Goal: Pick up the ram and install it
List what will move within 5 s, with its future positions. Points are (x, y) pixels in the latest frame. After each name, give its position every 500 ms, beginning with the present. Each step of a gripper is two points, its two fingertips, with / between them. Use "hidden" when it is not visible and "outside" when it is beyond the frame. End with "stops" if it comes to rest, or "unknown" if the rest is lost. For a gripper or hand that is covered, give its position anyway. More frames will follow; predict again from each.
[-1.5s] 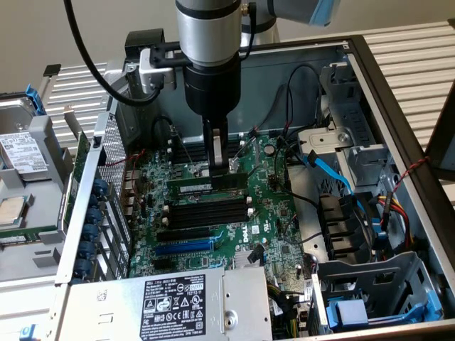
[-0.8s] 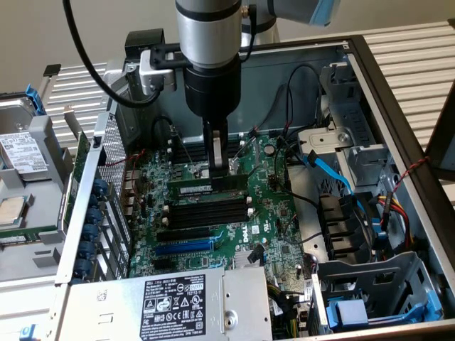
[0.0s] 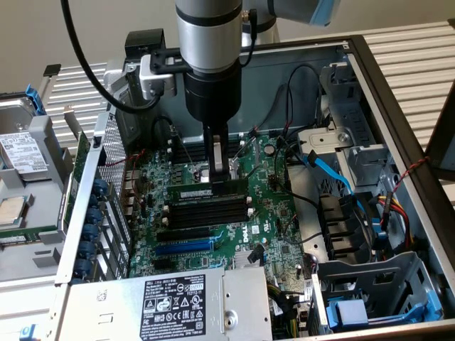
green RAM stick: (208, 191) (208, 194) (208, 196) (208, 198) (208, 199) (208, 200) (208, 202) stops
black two-finger gripper: (220, 193)/(219, 190) (220, 196)/(219, 192) (220, 198)/(220, 195) (220, 200)/(220, 196) (220, 201)/(220, 198) (220, 202)/(220, 199) (220, 204)/(219, 200) stops

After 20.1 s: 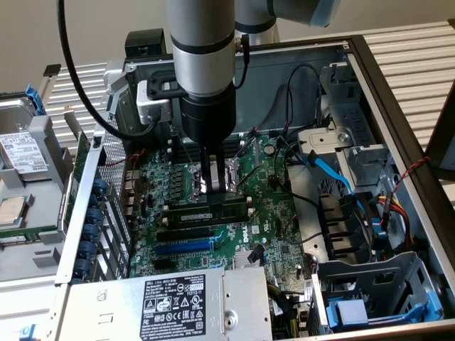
black two-finger gripper: (217, 214)/(215, 200) (216, 213)/(214, 200) (216, 213)/(214, 199) (215, 212)/(213, 199) (214, 211)/(212, 198) (213, 210)/(211, 197) (211, 208)/(210, 195) (211, 206)/(210, 197) stops

